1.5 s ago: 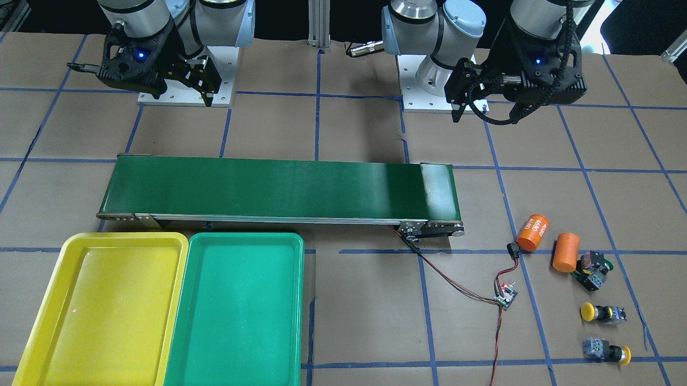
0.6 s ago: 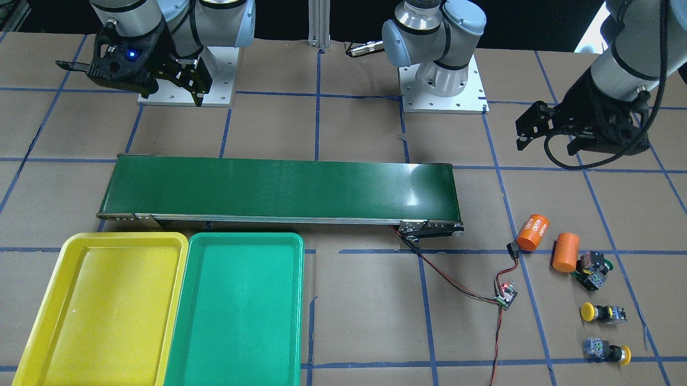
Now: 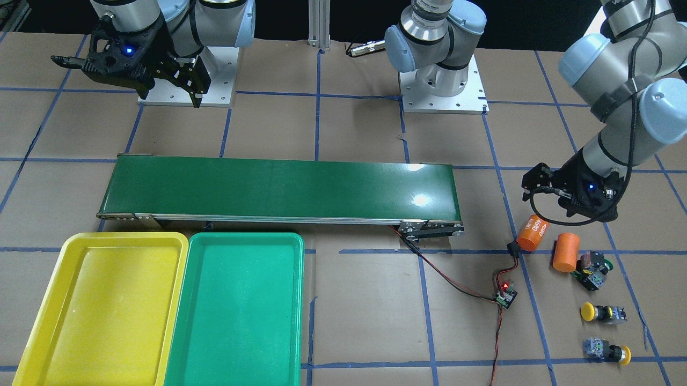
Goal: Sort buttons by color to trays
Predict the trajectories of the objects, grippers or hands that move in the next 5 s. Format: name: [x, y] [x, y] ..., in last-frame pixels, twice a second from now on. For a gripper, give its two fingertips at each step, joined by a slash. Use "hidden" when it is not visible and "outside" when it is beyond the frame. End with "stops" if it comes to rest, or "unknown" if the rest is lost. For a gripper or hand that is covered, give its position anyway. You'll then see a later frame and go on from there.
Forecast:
orange cylinder with white lettering: [532, 232] [531, 233] [529, 234] [519, 231] [482, 217] [445, 203] [414, 192] [408, 191] [396, 186] [383, 180] [379, 185]
robot's left gripper: [563, 213]/[524, 198] [551, 233]/[517, 211] [540, 244]/[509, 222] [530, 238]/[513, 227] [502, 220]/[485, 206] [436, 201]/[425, 184] [422, 204]/[410, 185] [476, 216]/[449, 185] [565, 228]/[529, 204] [590, 243]/[552, 227] [583, 254]/[548, 239]

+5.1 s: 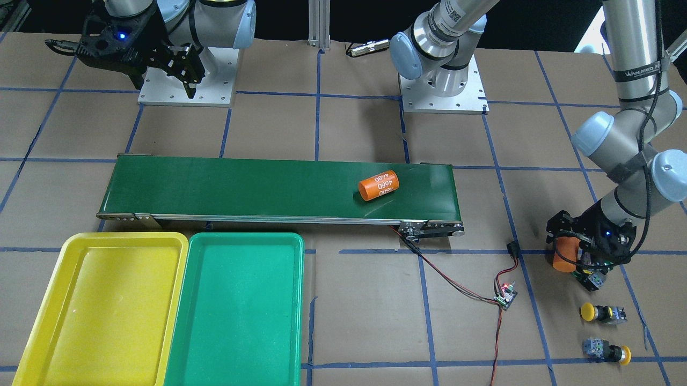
orange cylinder with white lettering: [378, 186] [370, 186] [362, 186] [354, 185] [346, 185] [338, 184] [330, 184] [322, 183] [314, 183] [307, 183] [299, 183]
plain orange cylinder: [566, 252] [547, 233] [528, 214] [489, 194] [432, 174] [416, 175] [407, 179] [398, 183] [390, 184] [382, 184] [374, 184]
robot's left gripper: [581, 255]/[546, 240] [569, 252]/[550, 245] [553, 232]/[534, 221] [496, 191]/[481, 174] [438, 177]/[429, 159] [422, 190]/[413, 172] [437, 200]/[420, 170] [532, 227]/[503, 196] [608, 253]/[568, 230] [607, 264]/[569, 249] [600, 270]/[564, 256]

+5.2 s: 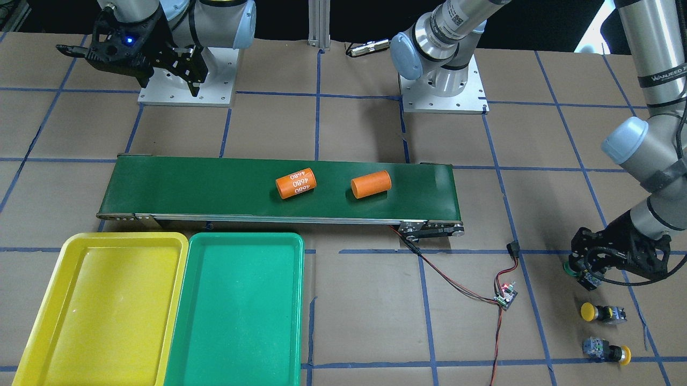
orange cylinder with white lettering: [295, 183] [287, 183] [279, 183] [272, 183] [264, 183] [256, 183] [248, 182] [240, 182] [232, 182] [223, 182] [215, 181]
plain orange cylinder: [370, 184] [363, 184] [355, 184] [347, 184] [339, 184] [332, 184] [325, 183] [317, 183] [309, 183] [301, 183] [292, 182]
green-capped push button: [581, 264] [550, 242] [502, 220] [445, 197] [419, 189] [406, 188] [394, 187] [375, 184] [356, 181] [349, 181] [342, 180]
robot's left gripper: [591, 270]/[567, 260] [575, 255]/[555, 249] [493, 211]/[472, 206] [440, 190]/[420, 188] [430, 189]/[411, 189] [421, 185]/[394, 186] [409, 181]/[372, 183] [378, 176]/[342, 177] [420, 195]/[383, 193] [552, 223]/[513, 217] [617, 267]/[576, 251]

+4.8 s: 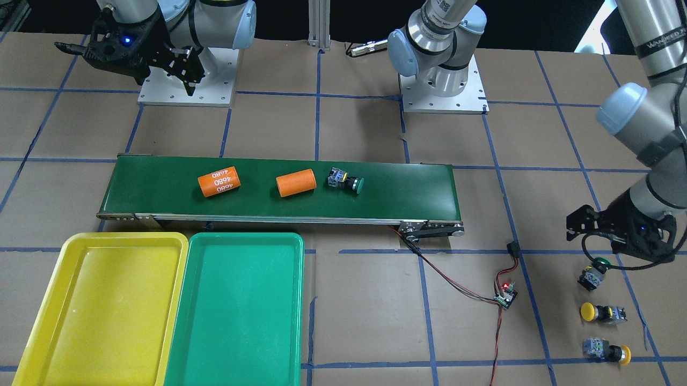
orange cylinder with white lettering: [218, 181] [210, 181] [202, 181] [193, 181] [184, 181] [176, 180] [167, 180] [159, 179] [151, 179] [142, 178] [133, 178]
plain orange cylinder: [295, 182] [287, 182] [279, 182] [271, 182] [262, 182] [254, 181] [246, 181] [238, 181] [229, 181] [220, 180] [212, 180]
green-capped push button: [345, 180] [337, 180] [329, 180] [321, 180] [313, 180] [304, 180] [297, 180] [289, 179] [281, 179] [273, 179] [264, 179]
green-capped push button: [595, 273] [595, 273] [592, 271] [553, 252] [482, 220] [413, 190] [401, 189] [388, 188] [380, 188] [372, 188] [364, 188]
robot's left gripper: [607, 249]/[565, 237] [613, 284]/[576, 262] [596, 284]/[568, 265] [578, 267]/[562, 260] [485, 216]/[467, 214] [419, 191]/[402, 191] [418, 193]/[389, 194] [521, 222]/[482, 222] [626, 277]/[587, 279] [635, 310]/[597, 312] [622, 312]/[585, 311]
robot's right gripper: [191, 93]/[145, 83] [193, 93]/[147, 83] [192, 93]/[147, 83] [191, 94]/[145, 84] [185, 93]/[138, 84] [190, 94]/[143, 85] [190, 93]/[143, 83] [187, 93]/[143, 80] [181, 114]/[148, 91] [180, 130]/[163, 99] [199, 146]/[190, 113]

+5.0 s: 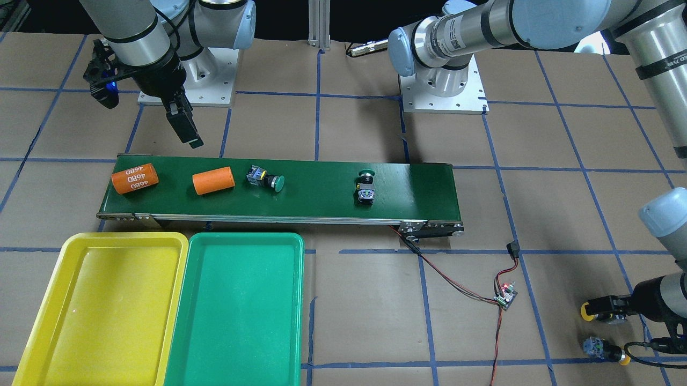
orange cylinder with white lettering: [134, 178] [126, 177] [118, 176] [109, 176] [96, 182] [80, 198] [64, 214] [59, 220] stops
plain orange cylinder: [213, 180] [205, 180] [197, 180] [189, 180] [181, 180] [174, 180] [167, 179] hidden hidden hidden [135, 177]
green-capped push button: [265, 179] [258, 179] [250, 179] [243, 179] [236, 179] [229, 180] [222, 180] [217, 209] [214, 253] [212, 284] [213, 299]
green-capped push button: [365, 188] [358, 187] [350, 187] [343, 187] [335, 186] [328, 186] [320, 186] [313, 186] [306, 186] [300, 185] [293, 185]
yellow-capped push button: [602, 313] [568, 283] [533, 253] [472, 214] [416, 187] [401, 187] [385, 187] [376, 186] [369, 186] [363, 186] [355, 186]
robot's left gripper: [623, 312]/[586, 311] [611, 314]/[581, 311] [579, 272]/[549, 270] [474, 203]/[442, 203] [422, 188]/[392, 187] [421, 189]/[384, 187] [480, 203]/[439, 202] [590, 272]/[547, 269] [637, 352]/[590, 338] [637, 366]/[593, 351] [624, 359]/[583, 346]
robot's right gripper: [198, 145]/[189, 113] [208, 158]/[200, 125] [223, 173]/[213, 141] [230, 186]/[219, 154] [226, 194]/[217, 161] [222, 193]/[215, 162] [217, 188]/[213, 174] [198, 203]/[195, 190] [190, 256]/[186, 243] [201, 287]/[196, 269] [202, 248]/[177, 217]

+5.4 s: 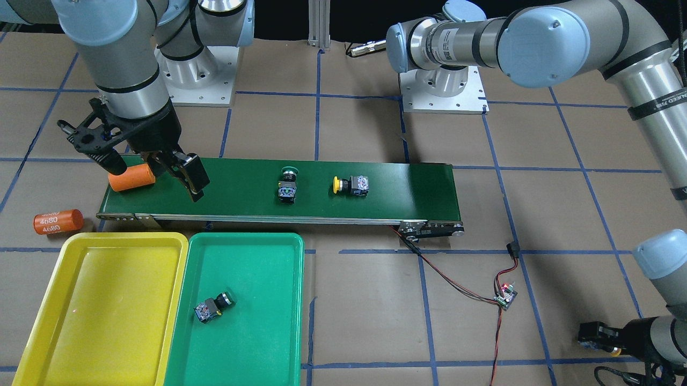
plain orange cylinder: [131, 177] [124, 176] [117, 176] [103, 181] [82, 191] [65, 200] [59, 204] stops
green-capped push button: [288, 184] [281, 184] [274, 184] [267, 185] [259, 185] [252, 186] [247, 186] [243, 193] [247, 239] [252, 285] [255, 291]
yellow-capped push button: [350, 186] [344, 186] [338, 186] [330, 185] [324, 185] [317, 184] [310, 184] [303, 184] [295, 184] [287, 184] [280, 184]
yellow-capped push button: [601, 342] [524, 271] [448, 204] [419, 194] [407, 193] [395, 188] [385, 184] [378, 183] [371, 183] [363, 183] [357, 183]
robot's left gripper: [612, 349]/[579, 337] [571, 288]/[537, 282] [471, 206]/[438, 204] [429, 192]/[398, 193] [418, 191]/[388, 191] [425, 185]/[386, 185] [438, 158]/[395, 156] [473, 144]/[423, 139] [509, 131]/[458, 129] stops
robot's right gripper: [198, 200]/[164, 176] [211, 182]/[170, 168] [231, 179]/[189, 171] [243, 178]/[201, 176] [257, 182]/[216, 182] [262, 186]/[223, 186] [262, 189]/[226, 189] [251, 191]/[234, 191] [245, 218]/[226, 217] [248, 275]/[227, 274] [250, 277]/[205, 275]

